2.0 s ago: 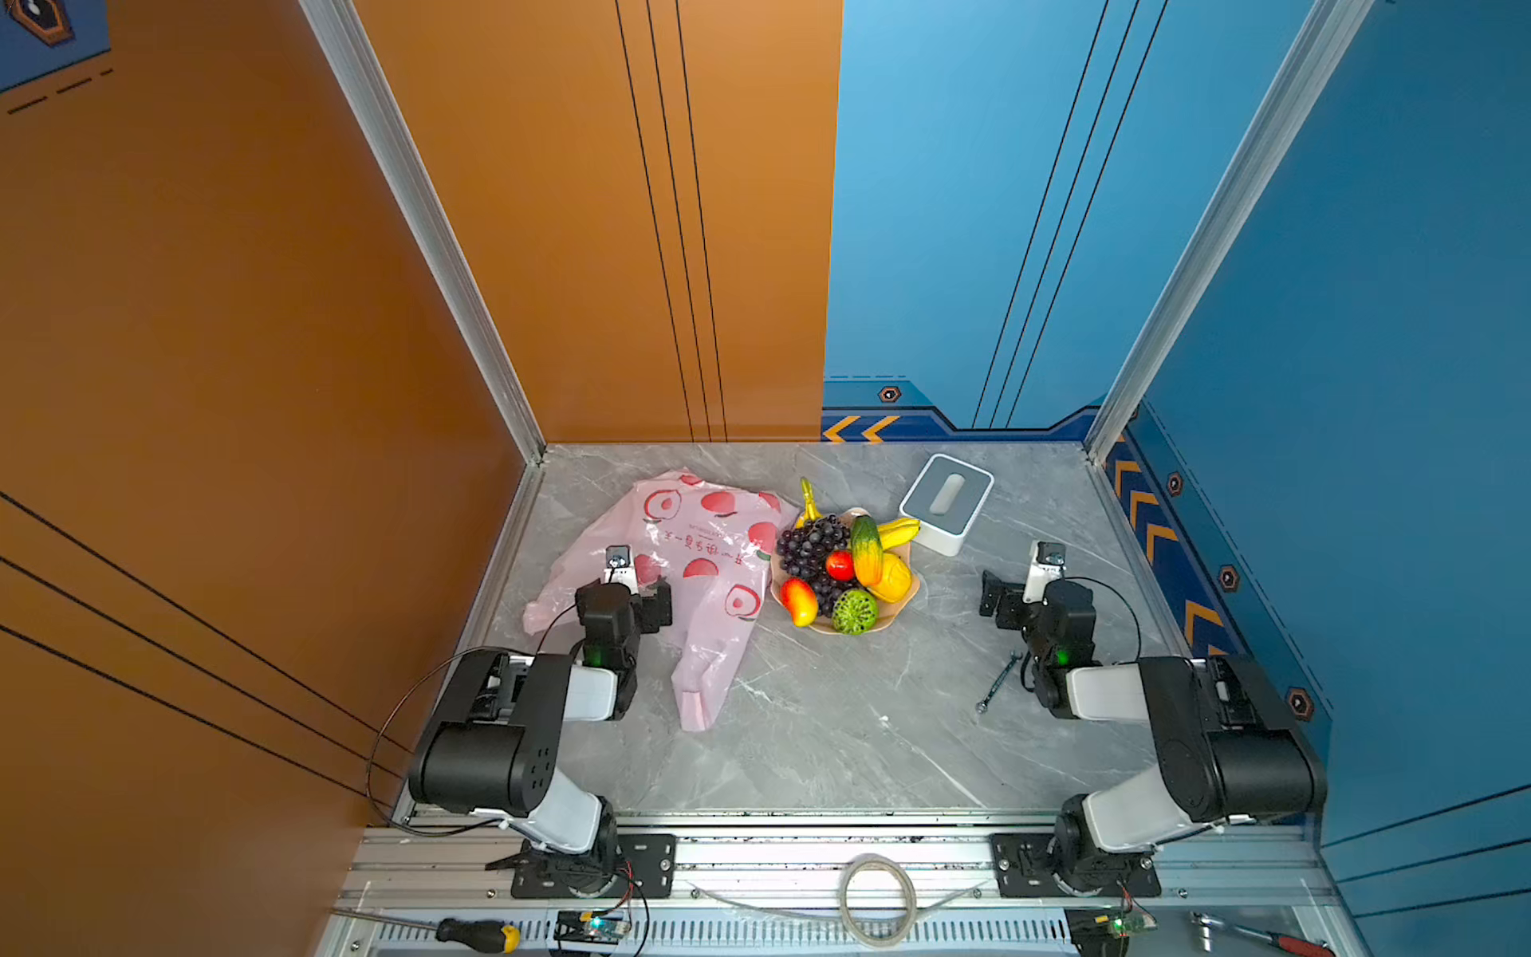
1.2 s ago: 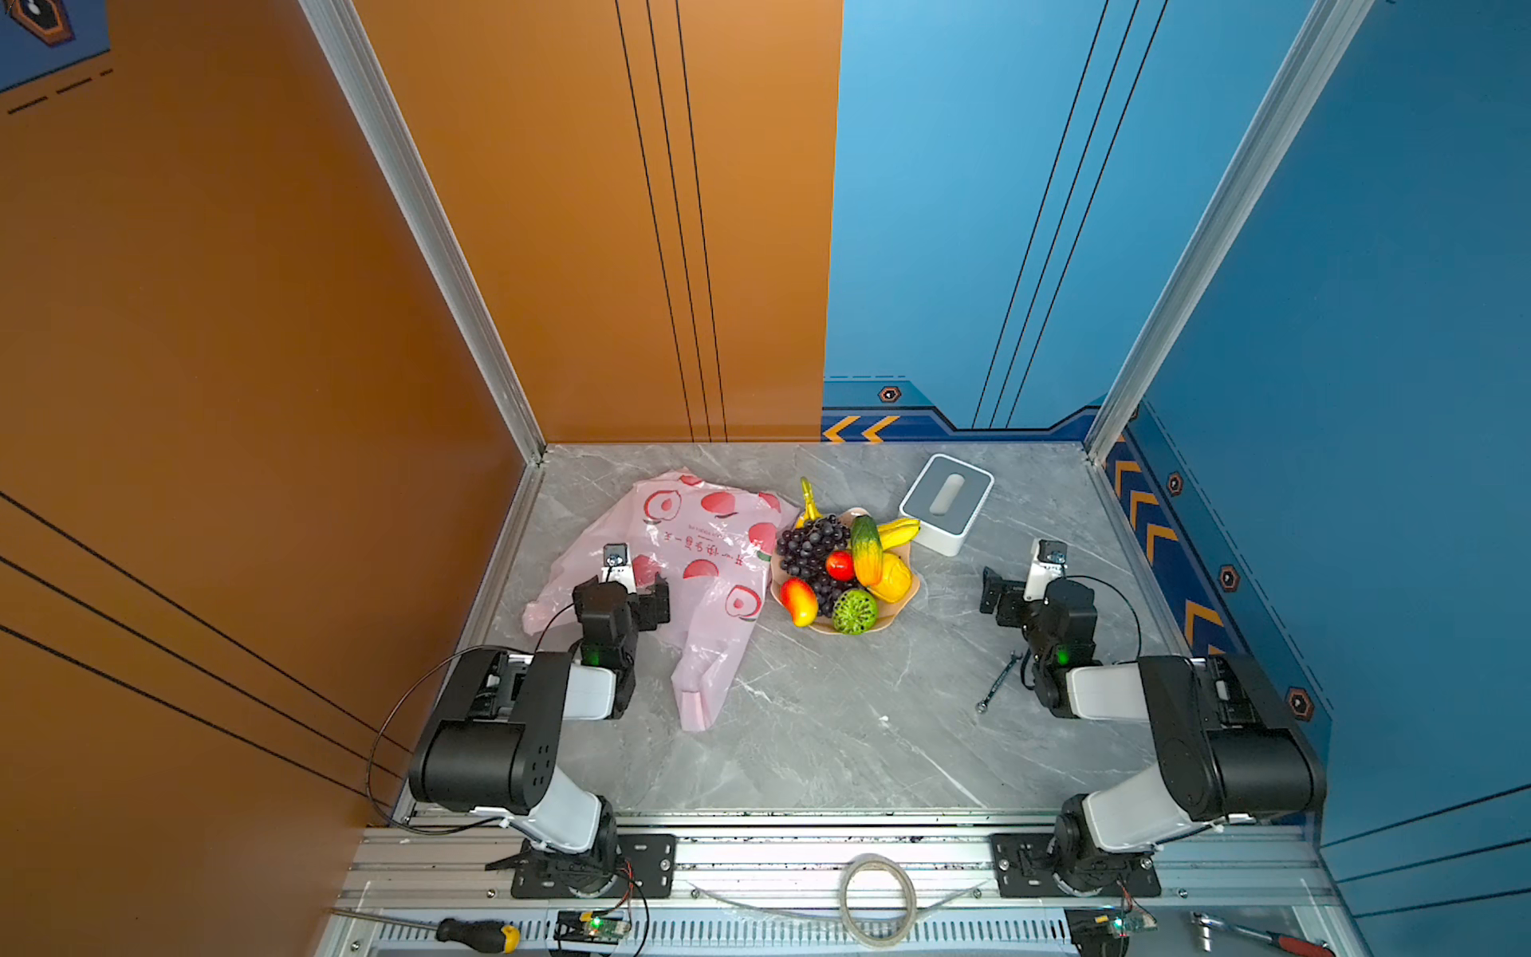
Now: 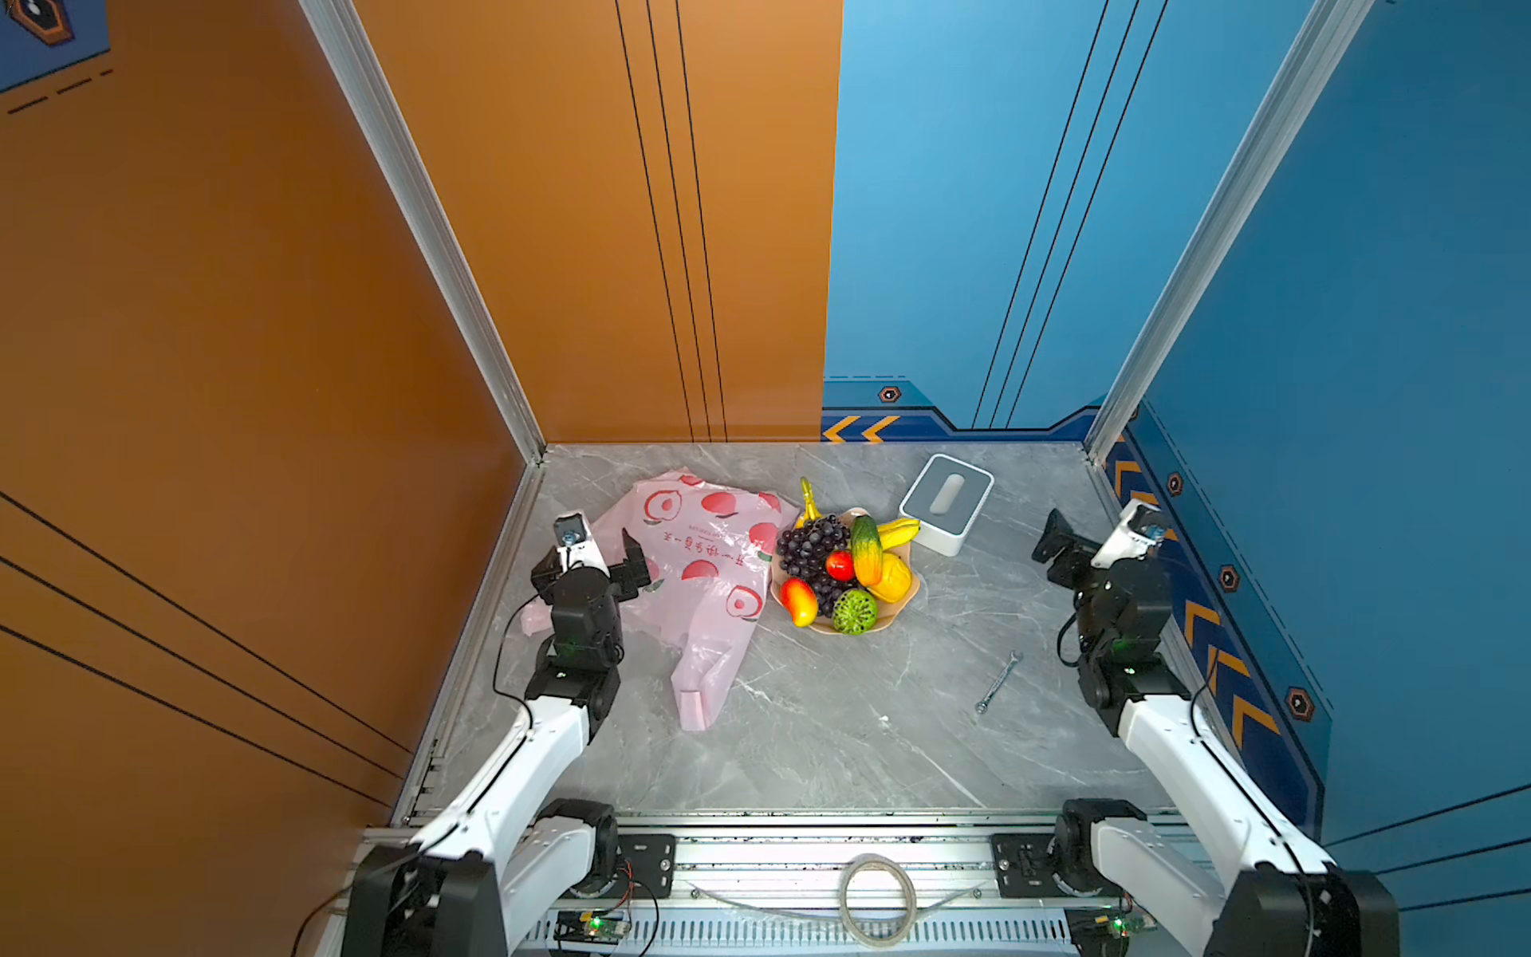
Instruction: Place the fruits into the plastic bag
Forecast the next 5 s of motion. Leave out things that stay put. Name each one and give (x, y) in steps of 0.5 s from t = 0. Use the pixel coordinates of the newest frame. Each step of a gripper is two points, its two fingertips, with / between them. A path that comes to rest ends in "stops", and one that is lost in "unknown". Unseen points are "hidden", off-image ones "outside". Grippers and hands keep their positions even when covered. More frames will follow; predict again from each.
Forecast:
pink plastic bag: (679, 565) (679, 565) (679, 565) (679, 565) (679, 565) (679, 565) (677, 563) (675, 560) (699, 571) (724, 582) (745, 583)
robot's left gripper: (556, 548)/(622, 532) (547, 579)/(613, 548) (594, 653)/(655, 623) (562, 657)/(622, 622) (554, 665)/(615, 632) (549, 671)/(613, 640) (548, 674)/(612, 642) (543, 671)/(608, 639) (546, 665)/(617, 637) (577, 660)/(654, 651) (657, 688)/(726, 709)
robot's right gripper: (1055, 515)/(1119, 540) (1004, 492)/(1056, 517) (824, 588)/(878, 588) (709, 674)/(761, 678) (686, 680)/(735, 690) (681, 672)/(724, 684) (712, 668)/(720, 669) (701, 616)/(704, 616) (723, 566)/(725, 565) (756, 508)/(758, 507) (765, 496)/(767, 496)

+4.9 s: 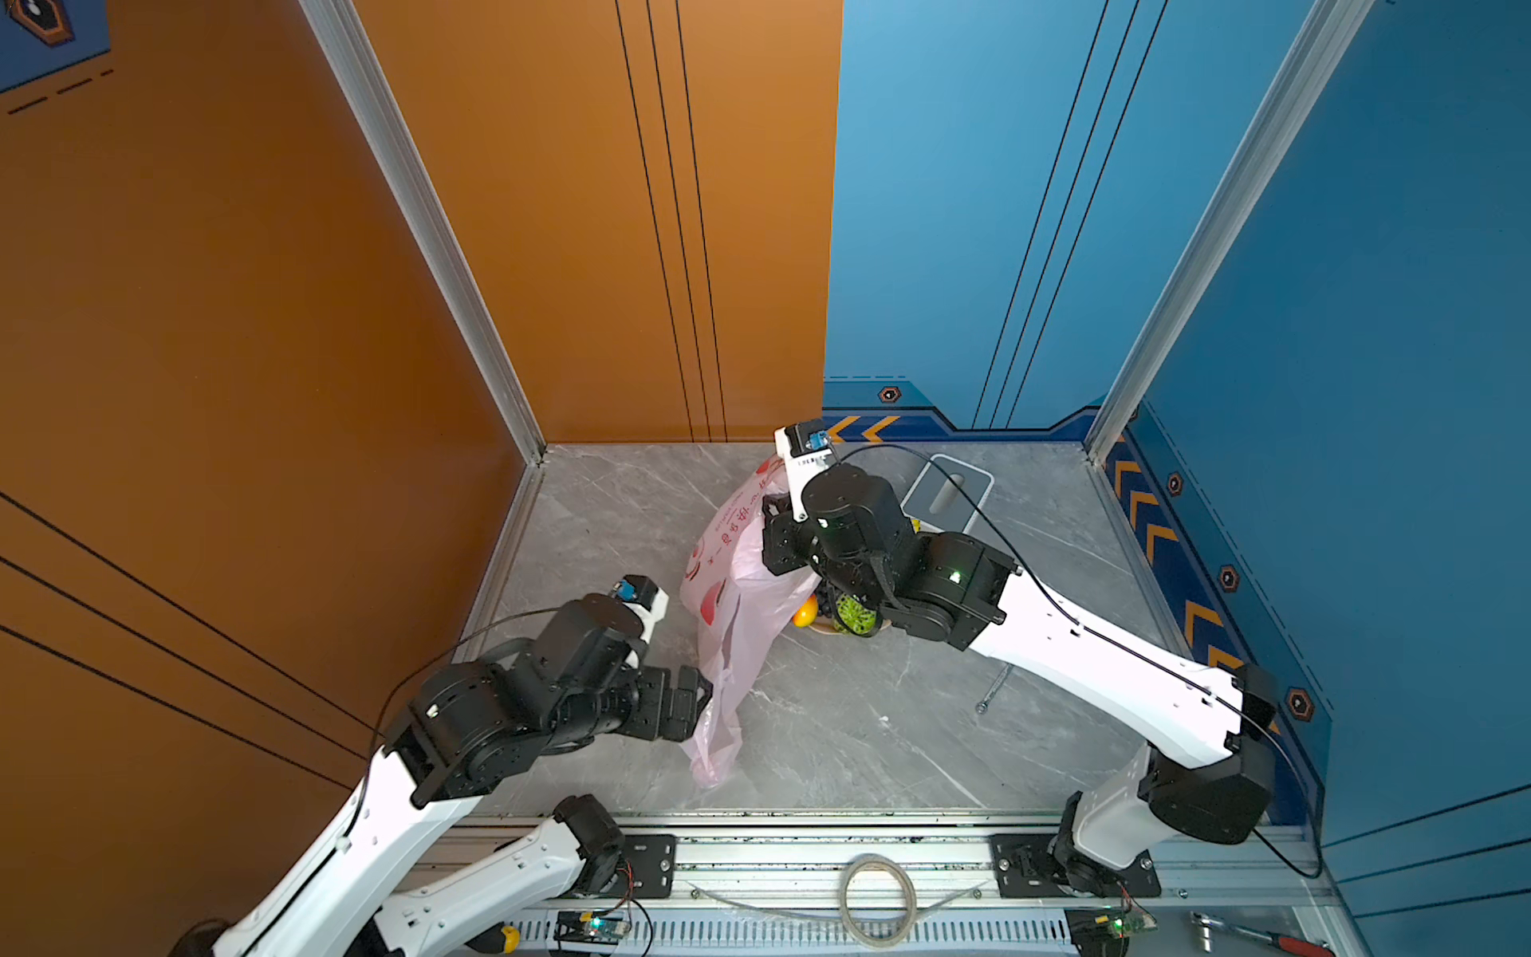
pink plastic bag: (744, 591) (750, 560) (754, 558) (737, 575) (667, 542) (645, 533) (671, 568) (691, 584) (694, 581) (694, 581) (683, 590)
robot's left gripper: (639, 677)/(709, 690) (677, 693)/(744, 714) (692, 708)/(727, 717) (680, 708)/(682, 709) (563, 560)/(565, 560) (554, 509)/(557, 509) (626, 605)/(628, 605) (647, 624)/(649, 624) (652, 625)/(653, 624) (655, 625)/(657, 625) (636, 604)/(637, 604)
robot's right gripper: (764, 500)/(767, 499) (767, 484)/(770, 483) (780, 478)/(782, 477) (782, 485)/(784, 485) (721, 463)/(723, 462) (684, 468)/(686, 465) (750, 540)/(762, 523) (770, 552)/(813, 524) (796, 570)/(848, 560) (793, 600)/(829, 594) (794, 567)/(796, 566)

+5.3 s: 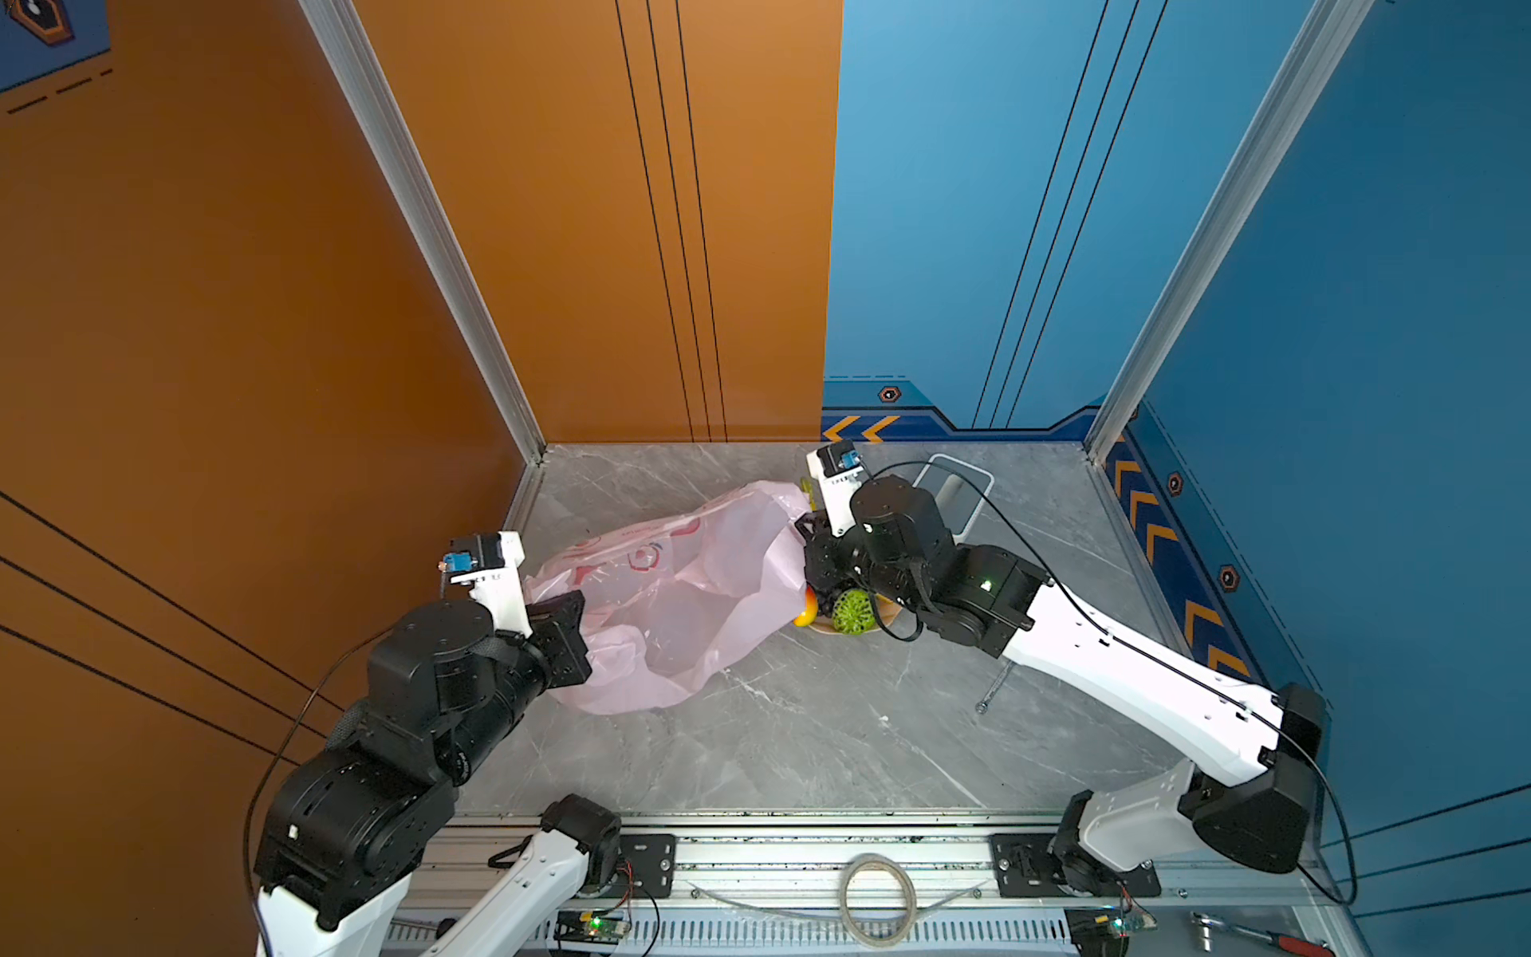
pink plastic bag: (677, 596) (660, 586) (602, 486) (610, 534) (638, 578) (642, 577) stops
robot's left gripper: (582, 596)/(584, 596) (611, 524)/(613, 524) (569, 513)/(572, 513) (639, 633)/(641, 632) (623, 635)/(625, 635) (636, 640)/(637, 640) (656, 629)/(658, 628) (676, 614)/(677, 614) stops
robot's right gripper: (797, 522)/(800, 521) (720, 482)/(723, 481) (733, 422)/(736, 421) (748, 560)/(750, 559) (776, 527)/(778, 526) (749, 495)/(752, 493) (741, 502)/(780, 488) (791, 482)/(840, 469) (852, 542)/(905, 540) (865, 553)/(912, 554) (854, 553)/(892, 554)

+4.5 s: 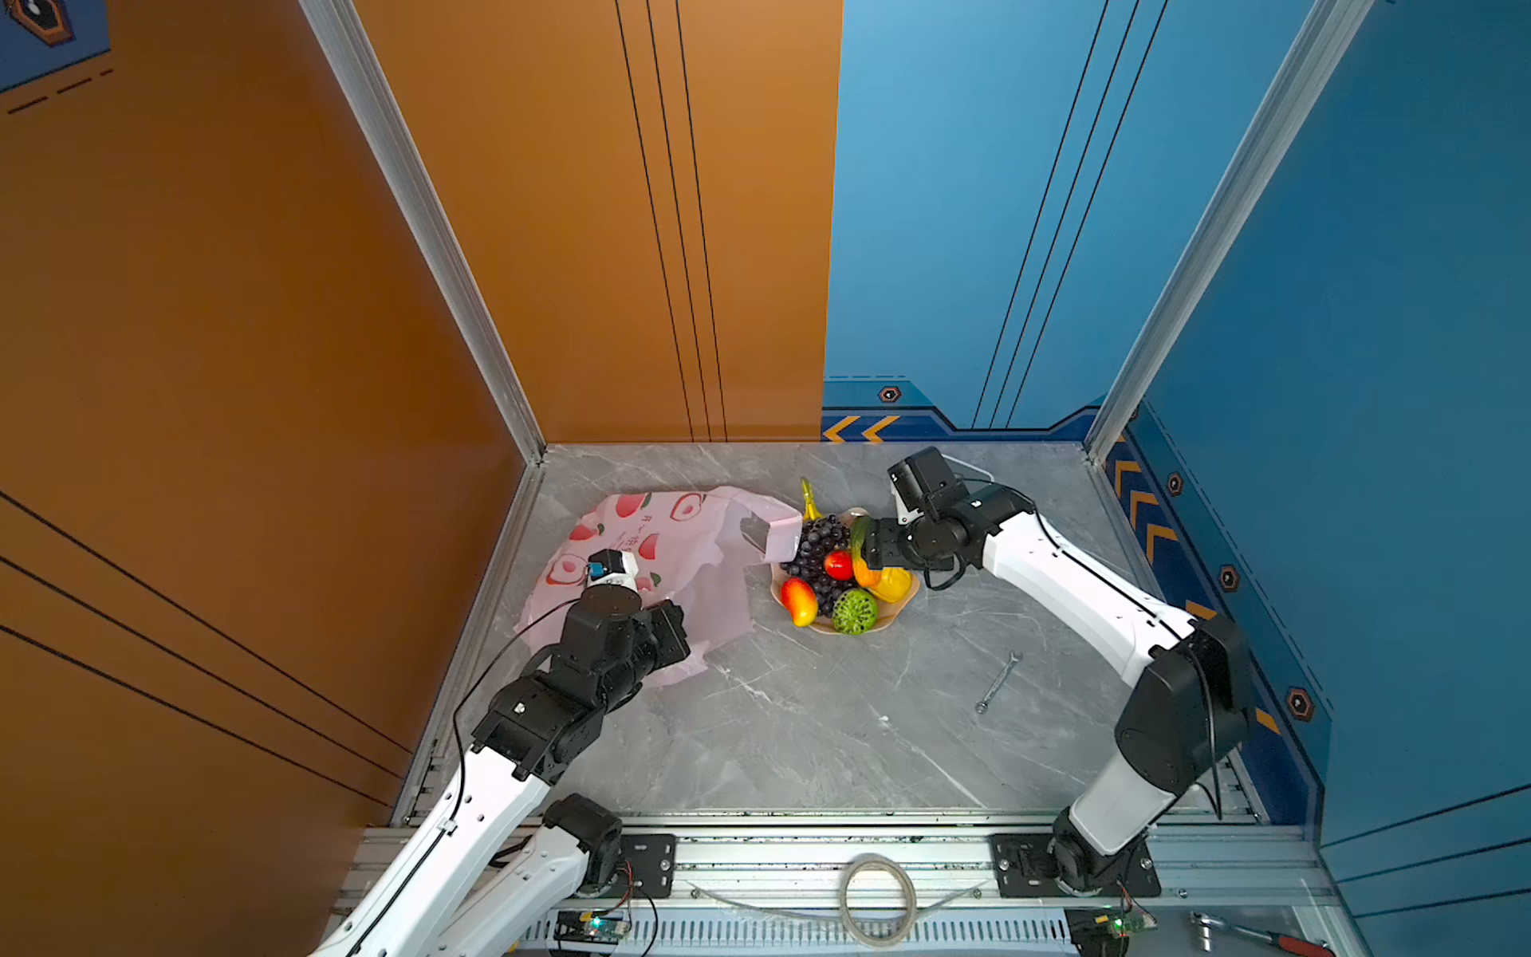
green and orange papaya: (866, 550) (866, 550) (866, 550) (867, 546) (873, 523) (861, 523) (808, 567) (750, 601) (720, 595) (702, 586) (691, 584)
robot's right gripper: (865, 553)/(912, 554) (854, 553)/(892, 554) (851, 553)/(884, 554) (857, 552)/(878, 553) (870, 515)/(891, 517) (860, 522)/(877, 526) (806, 560)/(815, 566) (749, 599)/(760, 606) (713, 598)/(726, 606) (697, 581)/(711, 588) (662, 600)/(679, 605)

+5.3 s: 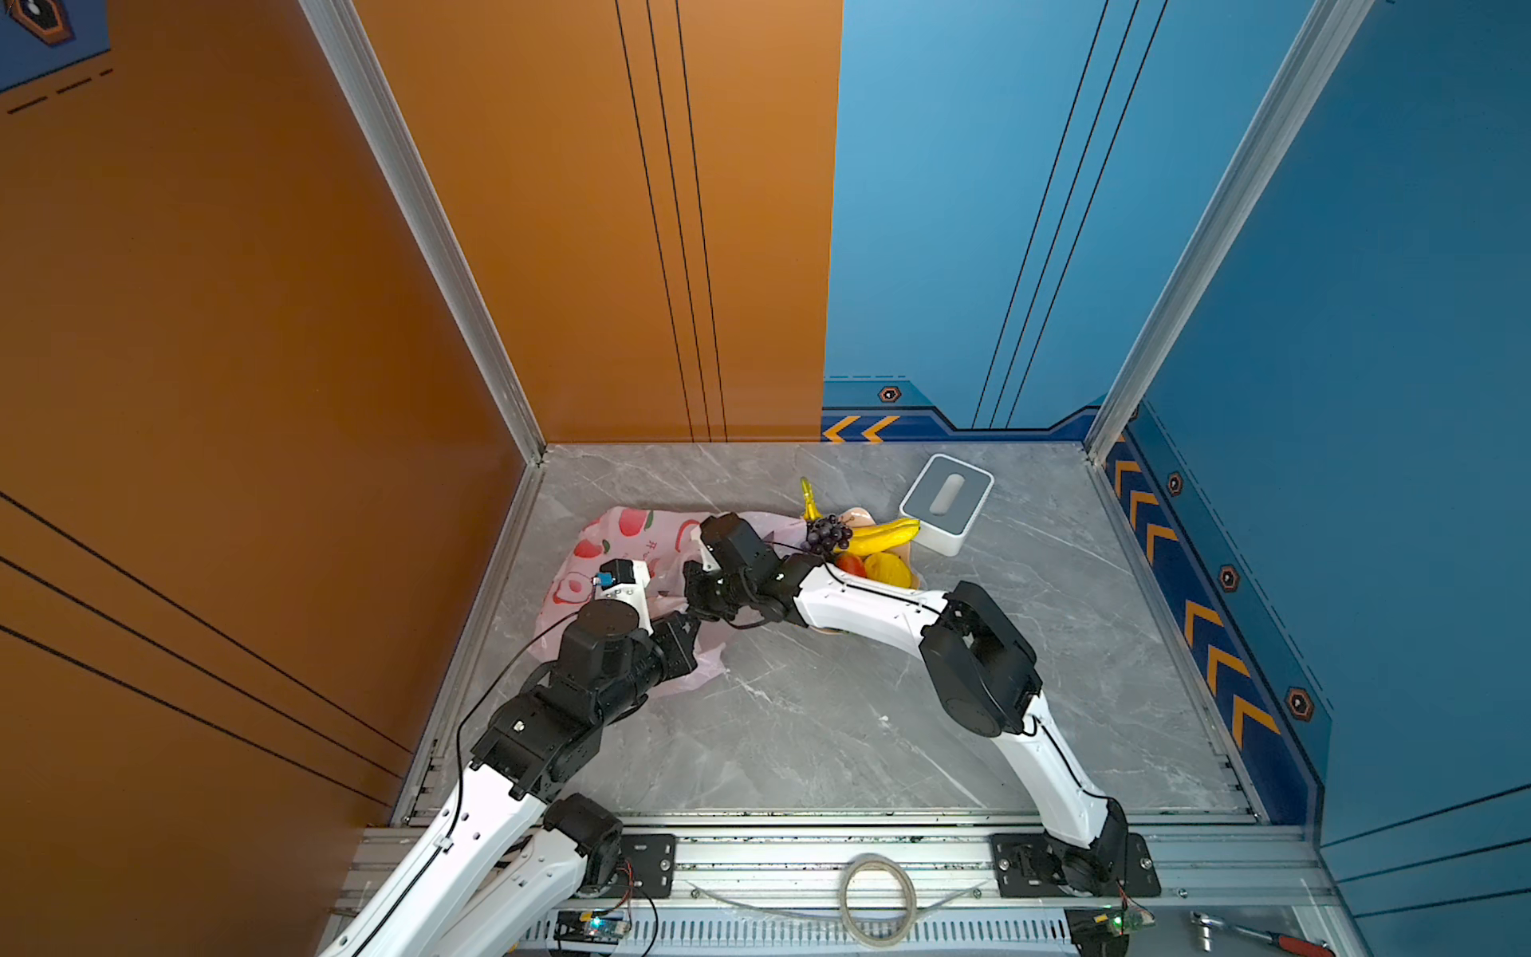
robot's right gripper: (658, 597)/(674, 603) (655, 602)/(672, 609) (646, 599)/(675, 610) (648, 605)/(676, 614) (666, 601)/(698, 606) (700, 592)/(736, 587) (745, 584)/(784, 576) (812, 574)/(867, 562) (842, 613)/(906, 603) (828, 615)/(890, 611) (828, 620)/(884, 615)

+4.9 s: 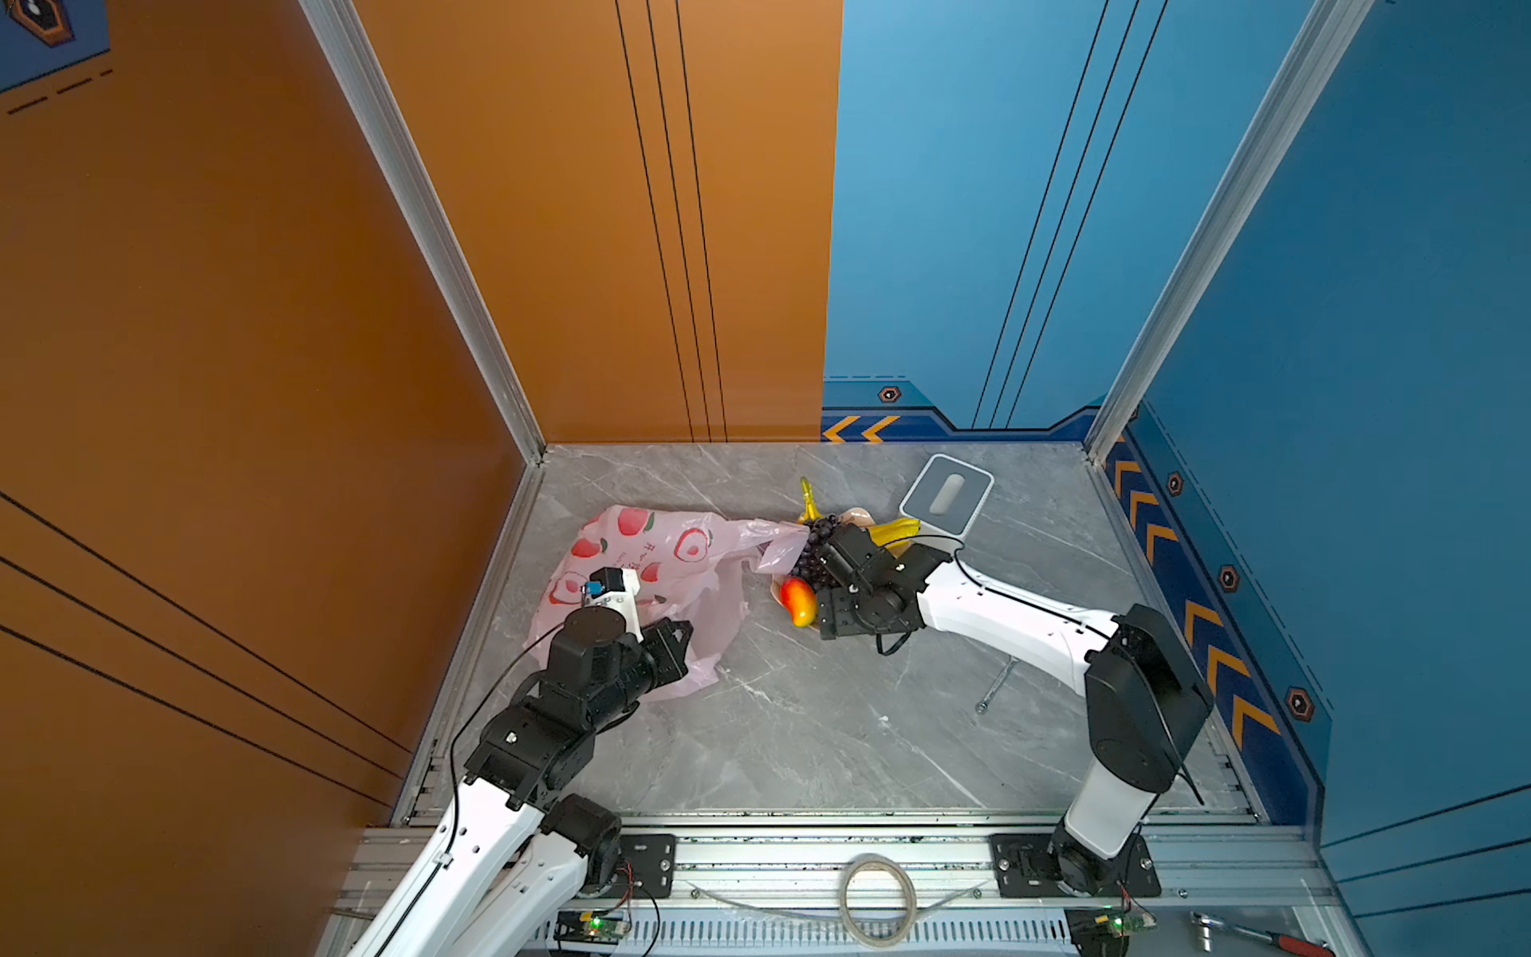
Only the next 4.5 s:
bumpy green custard apple: (856, 610) (856, 610) (856, 610) (861, 591) (861, 562) (842, 545) (777, 565) (725, 589) (714, 589) (703, 589)
robot's right gripper: (827, 621)/(885, 615) (834, 614)/(879, 610) (837, 612)/(874, 610) (842, 592)/(879, 593) (852, 560)/(881, 569) (838, 542)/(857, 553) (772, 555)/(791, 565) (719, 586)/(741, 592) (700, 602)/(725, 607) (678, 593)/(704, 598)

